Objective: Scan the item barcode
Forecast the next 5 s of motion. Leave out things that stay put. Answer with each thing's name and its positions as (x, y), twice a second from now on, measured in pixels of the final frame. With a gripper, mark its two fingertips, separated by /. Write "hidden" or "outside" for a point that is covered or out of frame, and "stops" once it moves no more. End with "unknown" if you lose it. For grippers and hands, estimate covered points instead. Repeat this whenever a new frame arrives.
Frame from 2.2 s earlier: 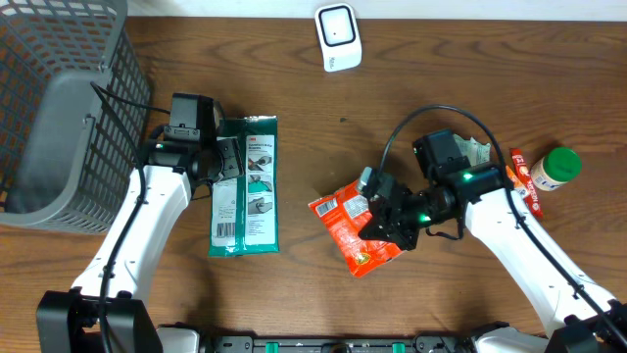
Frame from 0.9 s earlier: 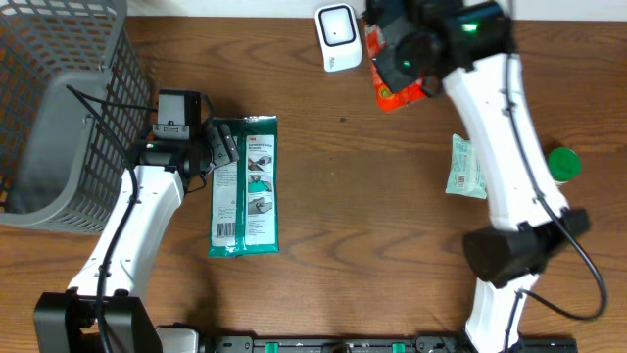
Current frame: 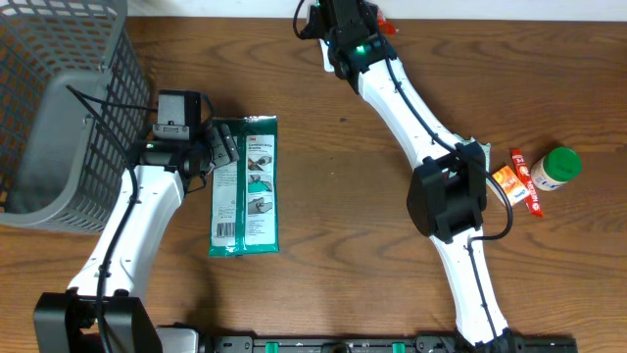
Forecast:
red snack packet: (363, 17) (365, 21) (365, 20) (366, 23) (366, 23) (384, 40) (436, 89) (451, 150) (454, 172) (459, 174) (459, 174)
robot's right gripper: (364, 17)/(365, 14) (365, 27)/(365, 25) (366, 22)/(366, 19) (372, 29)/(372, 27) (374, 28)/(374, 25) (369, 48)/(370, 46) (433, 91)/(436, 90) (449, 149)/(451, 149) (459, 174)/(470, 173) (460, 165)/(493, 164) (435, 145)/(444, 145)

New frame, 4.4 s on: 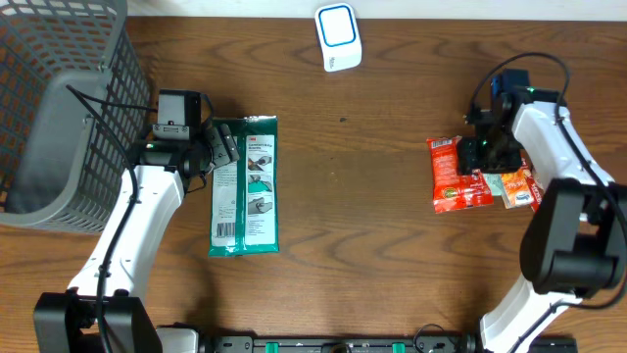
green 3M gloves package: (244, 186) (244, 186) (244, 186) (244, 186) (244, 186) (244, 186) (261, 189) (293, 190) (310, 187) stops
robot's left gripper: (191, 156)/(229, 143) (191, 156)/(229, 143) (191, 156)/(229, 143) (191, 156)/(229, 143) (193, 166)/(228, 154) (208, 182)/(220, 178) (226, 198)/(237, 195) (266, 199)/(277, 198) (282, 194)/(293, 193) stops
robot's right gripper: (460, 171)/(488, 170) (438, 143)/(452, 143) (460, 163)/(465, 163) (431, 151)/(447, 153) (380, 151)/(399, 151) (346, 161)/(362, 158) (328, 167)/(352, 165) (330, 180)/(351, 181) (330, 187)/(351, 187) (327, 188)/(350, 187) (327, 194)/(351, 192)

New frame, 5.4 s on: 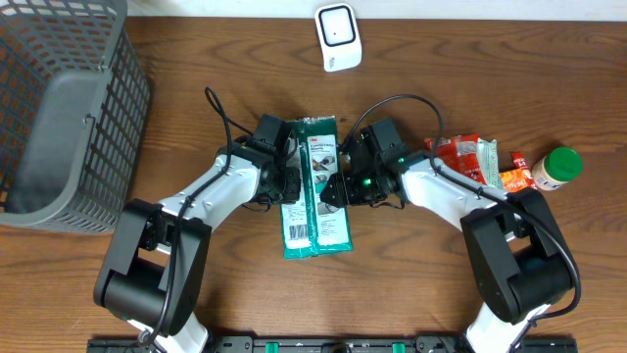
green 3M gloves package: (313, 187) (301, 190) (300, 191) (299, 191) (299, 191) (307, 193) (311, 193) (313, 194) (328, 194) (347, 189) (368, 178)
robot's left gripper: (284, 194)/(295, 194) (284, 194)/(295, 194) (274, 176)/(276, 176) (259, 192)/(262, 192) (262, 196)/(264, 196) (273, 199)/(276, 199) (281, 199)/(284, 200) (282, 199)/(284, 199) (257, 183)/(266, 182) (202, 173)/(239, 163) (201, 173)/(239, 163)
robot's right gripper: (322, 199)/(340, 197) (316, 207)/(328, 207) (315, 208)/(327, 207) (315, 208)/(327, 208) (315, 209)/(328, 209) (315, 210)/(328, 211) (316, 209)/(326, 210) (316, 212)/(318, 212) (330, 216)/(330, 216) (357, 202)/(357, 202) (368, 206)/(368, 206)

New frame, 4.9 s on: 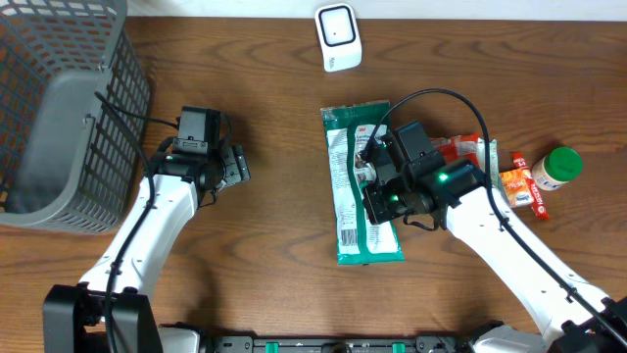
green 3M gloves package: (362, 183) (397, 140) (420, 64) (411, 27) hidden (327, 3) (310, 7) (303, 10) (311, 14) (335, 16) (367, 24)
robot's right gripper: (366, 204)/(366, 204) (399, 158)/(399, 158) (417, 70)/(417, 70) (385, 17)/(385, 17) outside outside (306, 10)/(306, 10) (308, 15)/(308, 15) (312, 26)/(312, 26) (312, 22)/(312, 22) (356, 10)/(356, 10)

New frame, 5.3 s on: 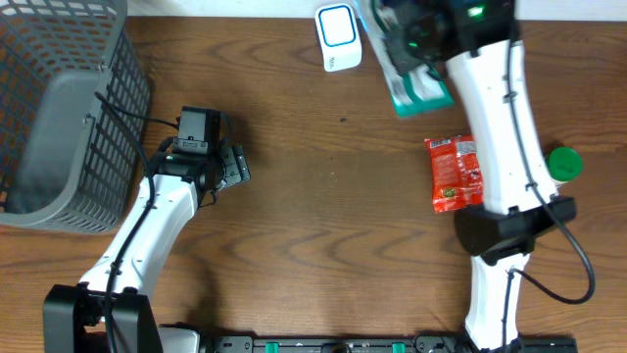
green 3M gloves package: (404, 41) (435, 101) (430, 135) (405, 154) (399, 157) stops
robot's left gripper: (201, 173)/(239, 163) (201, 173)/(239, 163) (201, 173)/(239, 163) (201, 173)/(239, 163) (201, 173)/(239, 163) (201, 173)/(239, 163) (179, 146)/(222, 135) (126, 205)/(177, 197) (126, 226)/(173, 217) (128, 183)/(177, 186) (165, 187)/(206, 186)
robot's right gripper: (404, 49)/(404, 49) (447, 112)/(447, 112) (437, 152)/(438, 152) (423, 164)/(455, 163) (421, 162)/(464, 162) stops

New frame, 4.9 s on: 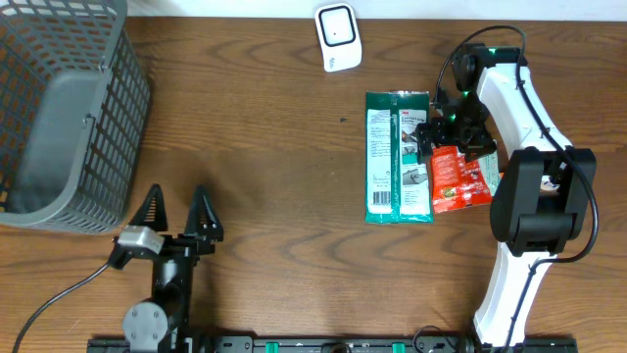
robot's left gripper: (159, 184)/(201, 185) (177, 200)/(217, 196) stops
robot's right gripper: (421, 161)/(464, 161) (421, 161)/(464, 161) (421, 161)/(464, 161) (421, 161)/(464, 161) (421, 161)/(464, 161) (395, 151)/(441, 141) (419, 155)/(478, 121) (528, 276)/(616, 241) (498, 273)/(578, 248) (471, 201)/(546, 186) (451, 193)/(507, 187)

